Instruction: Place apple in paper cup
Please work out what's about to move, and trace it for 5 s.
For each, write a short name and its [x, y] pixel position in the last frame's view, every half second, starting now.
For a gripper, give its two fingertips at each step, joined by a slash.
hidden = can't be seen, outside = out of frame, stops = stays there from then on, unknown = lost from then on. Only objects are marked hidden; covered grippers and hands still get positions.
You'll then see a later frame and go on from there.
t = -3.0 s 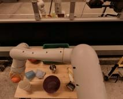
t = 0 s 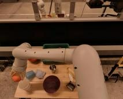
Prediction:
red apple: [17, 78] [18, 79] [19, 80] [19, 80] [19, 81] [19, 81] [20, 81] [20, 81] [20, 81] stops
robot's right gripper: [18, 77]/[16, 77] [18, 78]/[17, 77] [19, 78]/[18, 78] [19, 79]/[18, 79] [19, 79]/[18, 79] [20, 80]/[18, 80] [20, 80]/[19, 80] [21, 80]/[20, 80] stops

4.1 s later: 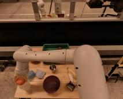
red apple: [20, 81] [21, 81] [21, 82] [21, 82] [21, 83] [22, 83] [24, 85] stops
robot's right gripper: [21, 80]/[20, 80] [21, 80]/[20, 80] [22, 80]/[21, 80] [22, 81]/[21, 81] [27, 81]/[15, 82] [30, 81]/[12, 81] [30, 80]/[13, 80] stops

